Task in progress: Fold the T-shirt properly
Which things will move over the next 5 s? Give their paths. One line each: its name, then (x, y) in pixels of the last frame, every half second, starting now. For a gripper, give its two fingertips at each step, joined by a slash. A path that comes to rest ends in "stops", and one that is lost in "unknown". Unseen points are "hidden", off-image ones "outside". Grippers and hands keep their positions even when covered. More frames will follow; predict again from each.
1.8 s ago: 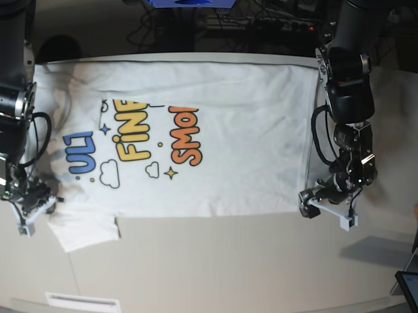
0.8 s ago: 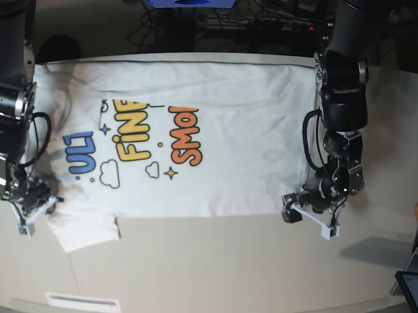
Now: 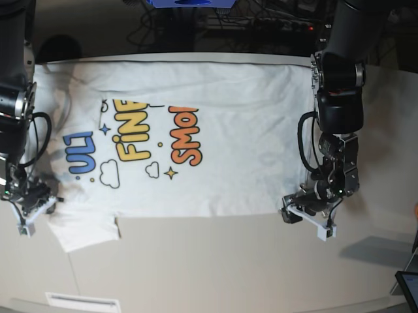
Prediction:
white printed T-shirt: (167, 142) (167, 142) (167, 142) (167, 142) (166, 142) (164, 140) (162, 138) (162, 138) (162, 137) (161, 134) (161, 127)
robot's left gripper: (299, 206)/(281, 212) (292, 205)/(289, 206) (290, 206)/(289, 206) (288, 212)/(287, 213) (286, 208)/(285, 208) (293, 201)/(292, 201) (301, 195)/(300, 195) (301, 195)/(300, 195) (300, 197)/(299, 197) (299, 190)/(297, 190) (306, 175)/(304, 175)
robot's right gripper: (51, 209)/(49, 209) (51, 209)/(50, 209) (51, 210)/(49, 209) (51, 212)/(50, 212) (44, 217)/(42, 216) (44, 209)/(42, 209) (45, 209)/(43, 208) (43, 210)/(41, 210) (34, 209)/(33, 209) (35, 203)/(33, 203) (35, 194)/(33, 194)

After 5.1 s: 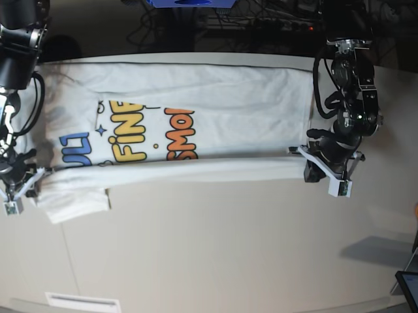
white printed T-shirt: (161, 126) (160, 121) (160, 118) (161, 117) (161, 116) stops
robot's left gripper: (305, 174)/(304, 174) (303, 159)/(302, 159) (296, 149)/(295, 148) (300, 135)/(299, 135) (294, 135)/(293, 134) stops
robot's right gripper: (35, 195)/(33, 195) (36, 183)/(34, 184) (38, 172)/(36, 173) (40, 168)/(39, 168) (42, 167)/(36, 167) (9, 181)/outside (48, 205)/(27, 208) (60, 205)/(40, 205) (59, 204)/(51, 204) (55, 204)/(54, 204) (45, 193)/(44, 193)

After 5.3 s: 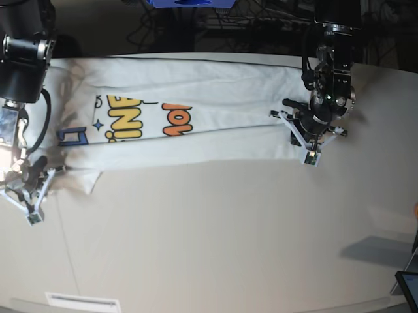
white printed T-shirt: (159, 113) (159, 112) (159, 111) (159, 110) (159, 110) (159, 110) (159, 108) (159, 106) stops
robot's left gripper: (292, 136)/(291, 135) (291, 135)/(290, 135) (291, 135)/(290, 135) (290, 135)/(289, 135) (288, 142)/(287, 141) (287, 140)/(286, 139) (291, 127)/(290, 126) (300, 124)/(299, 124) (289, 119)/(288, 119) (303, 117)/(296, 113) (277, 116)/(266, 106)
robot's right gripper: (42, 192)/(40, 192) (41, 177)/(39, 178) (35, 148)/(34, 149) (37, 135)/(35, 136) (38, 127)/(36, 127) (32, 123)/(31, 124) (37, 114)/(36, 114) (45, 108)/(43, 109) (40, 115)/(38, 115) (38, 112)/(26, 114) (36, 113)/(25, 115)

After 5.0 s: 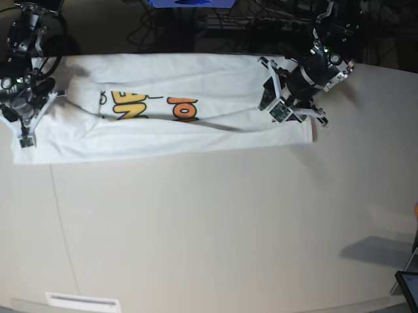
robot's left gripper: (277, 116)/(266, 106) (309, 136)/(309, 136) (333, 133)/(333, 133) (341, 90)/(341, 90) (335, 86)/(335, 86) stops
robot's right gripper: (36, 113)/(25, 115) (37, 113)/(25, 115) (87, 127)/(76, 134) (150, 127)/(141, 138) (182, 114)/(174, 126) (178, 118)/(169, 128) (176, 119)/(167, 128) (168, 113)/(168, 114) (166, 106)/(164, 108) (199, 89)/(178, 104) (187, 107)/(164, 119)

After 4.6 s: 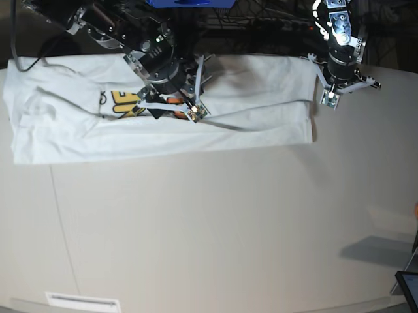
white printed T-shirt: (160, 104) (160, 104) (154, 110) (153, 111) (153, 111) (153, 111) (153, 112) (155, 110) (157, 108) (157, 107) (159, 105)
robot's left gripper: (336, 89)/(336, 89) (336, 88)/(336, 88) (335, 88)/(335, 88) (336, 92)/(336, 92) (337, 98)/(337, 98) (337, 98)/(337, 98) (337, 98)/(337, 98) (337, 97)/(337, 97) (325, 97)/(325, 97) (294, 115)/(294, 115) (295, 120)/(295, 120)
robot's right gripper: (196, 94)/(174, 109) (184, 112)/(159, 121) (170, 124)/(147, 131) (177, 117)/(155, 126) (177, 125)/(155, 135) (174, 129)/(152, 139) (162, 135)/(161, 136) (167, 122)/(166, 122) (168, 107)/(167, 108) (166, 105)/(166, 105) (176, 95)/(163, 101)

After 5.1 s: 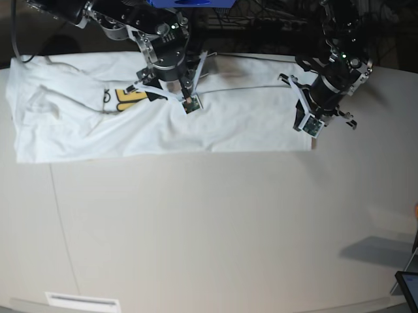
white printed T-shirt: (159, 104) (159, 104) (158, 105) (156, 109) (151, 120) (146, 127) stops
robot's left gripper: (296, 123)/(296, 123) (285, 112)/(285, 111) (282, 110)/(282, 110) (292, 113)/(292, 113) (298, 132)/(298, 132) (300, 139)/(300, 139) (303, 145)/(303, 145) (336, 161)/(336, 161) (349, 140)/(329, 133) (347, 128)/(325, 123) (358, 125)/(329, 120)
robot's right gripper: (185, 89)/(165, 97) (111, 152)/(87, 150) (59, 147)/(59, 147) (46, 148)/(46, 148) (40, 160)/(40, 160) (40, 171)/(40, 171) (47, 177)/(46, 177) (14, 178)/(14, 178) (31, 156)/(30, 156) (34, 147)/(33, 147) (34, 147)/(33, 147)

